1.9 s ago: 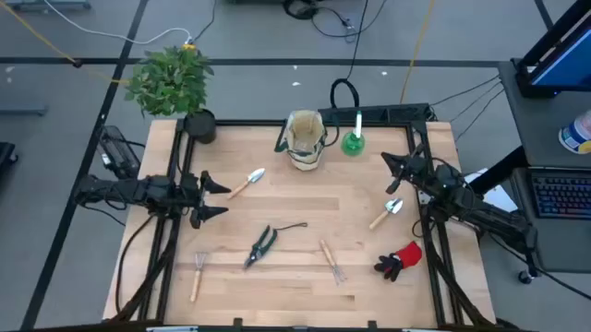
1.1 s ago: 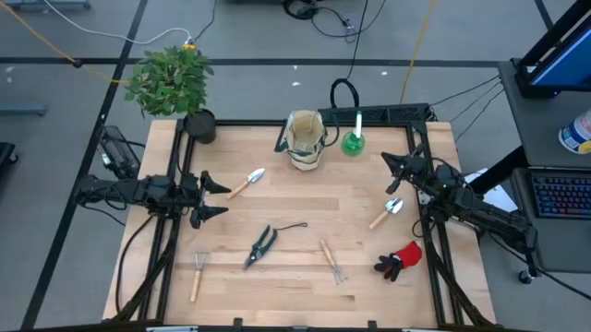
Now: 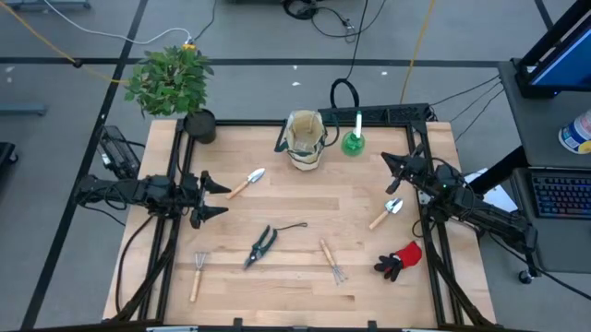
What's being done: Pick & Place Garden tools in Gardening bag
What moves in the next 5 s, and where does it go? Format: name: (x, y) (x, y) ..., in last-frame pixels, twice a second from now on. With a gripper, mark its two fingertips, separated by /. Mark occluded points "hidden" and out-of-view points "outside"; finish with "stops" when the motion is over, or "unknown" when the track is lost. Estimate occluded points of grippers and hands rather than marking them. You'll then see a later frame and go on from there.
robot's left gripper: (231, 191)/(229, 209) (231, 191)/(229, 209) (230, 183)/(230, 201) (228, 176)/(231, 193) stops
robot's right gripper: (379, 157)/(379, 157) (379, 157)/(379, 157) (379, 157)/(379, 157) (378, 158)/(378, 158) (381, 154)/(381, 154) (386, 147)/(386, 147) (387, 146)/(387, 146) (374, 141)/(378, 136) (356, 127)/(368, 119) stops

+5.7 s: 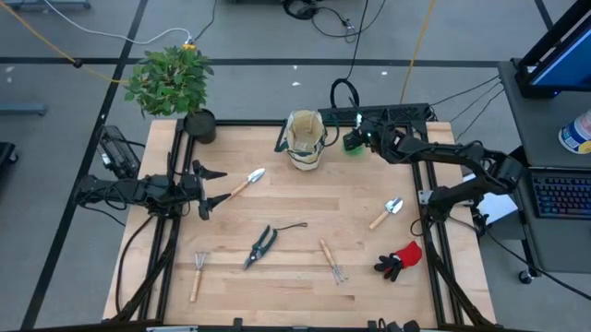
green spray bottle: (353, 138) (353, 138) (353, 130) (349, 105) (321, 107) (311, 114) (307, 122) (302, 130) (302, 135) stops
robot's right gripper: (352, 128)/(362, 125) (353, 125)/(356, 124) (354, 120)/(357, 119) (355, 91)/(360, 90) (325, 99)/(329, 96) (307, 109)/(311, 106) (308, 117)/(311, 114) (303, 120)/(306, 118) (303, 119)/(308, 115) (299, 117)/(309, 111) (310, 161)/(313, 147)

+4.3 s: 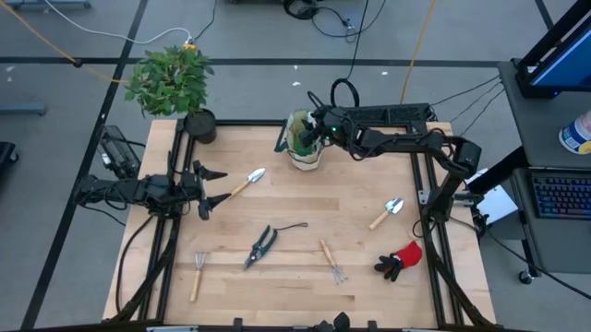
red and black glove: (399, 261) (399, 261) (399, 261) (399, 261) (399, 261) (399, 261) (399, 261) (398, 263) (374, 251) (350, 240) (331, 223)
robot's right gripper: (301, 120)/(309, 114) (297, 129)/(305, 118) (343, 196)/(342, 182) (385, 235)/(376, 222) (414, 259)/(401, 245) (414, 269)/(402, 254) (408, 264)/(399, 250) (405, 262)/(400, 251) (386, 262)/(385, 259) (357, 265)/(356, 263) (331, 232)/(330, 230)

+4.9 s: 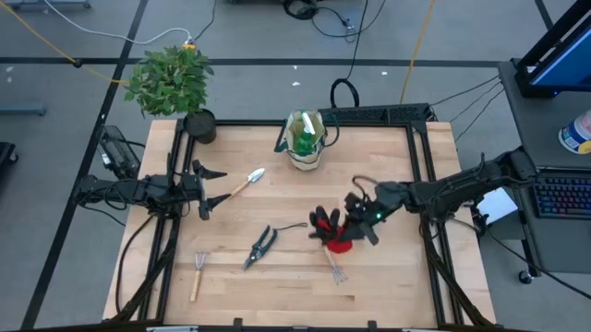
red and black glove: (331, 231) (331, 193) (332, 156) (319, 124) (298, 115) (291, 122) stops
robot's right gripper: (334, 240)/(333, 239) (324, 194)/(323, 192) (329, 154)/(329, 152) (315, 128)/(316, 125) (298, 120)/(300, 118) (293, 127)/(294, 125) (294, 127)/(296, 126) (294, 130)/(297, 127) (294, 130)/(297, 127) (292, 132)/(298, 126) (292, 135)/(300, 128)

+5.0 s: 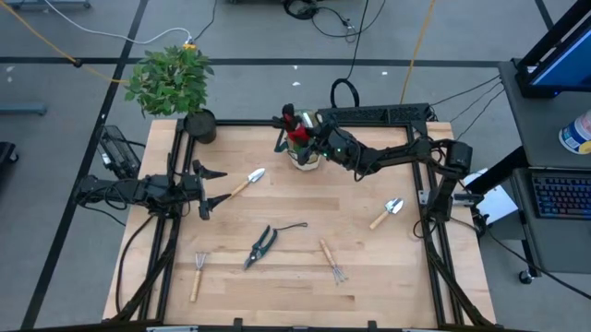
robot's right gripper: (292, 135)/(300, 128) (293, 138)/(301, 130) (292, 136)/(301, 128) (289, 118)/(295, 111) (288, 116)/(292, 110) (287, 122)/(290, 116) (284, 128)/(287, 122) (287, 135)/(290, 129) (286, 127)/(289, 120) (298, 124)/(301, 117) (309, 159)/(311, 151)

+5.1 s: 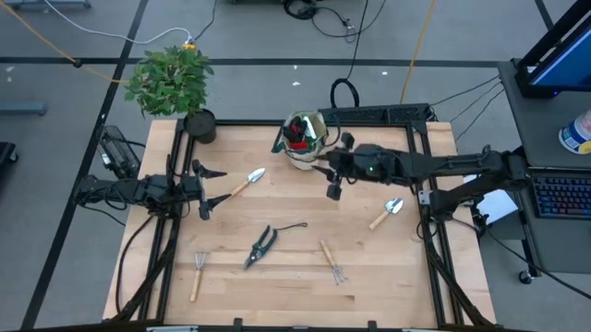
robot's right gripper: (312, 166)/(314, 158) (320, 189)/(322, 181) (347, 219)/(347, 212) (380, 231)/(378, 221) (391, 233)/(386, 218) (385, 233)/(380, 219) (381, 230)/(376, 217) (371, 234)/(367, 221) (375, 230)/(371, 218) stops

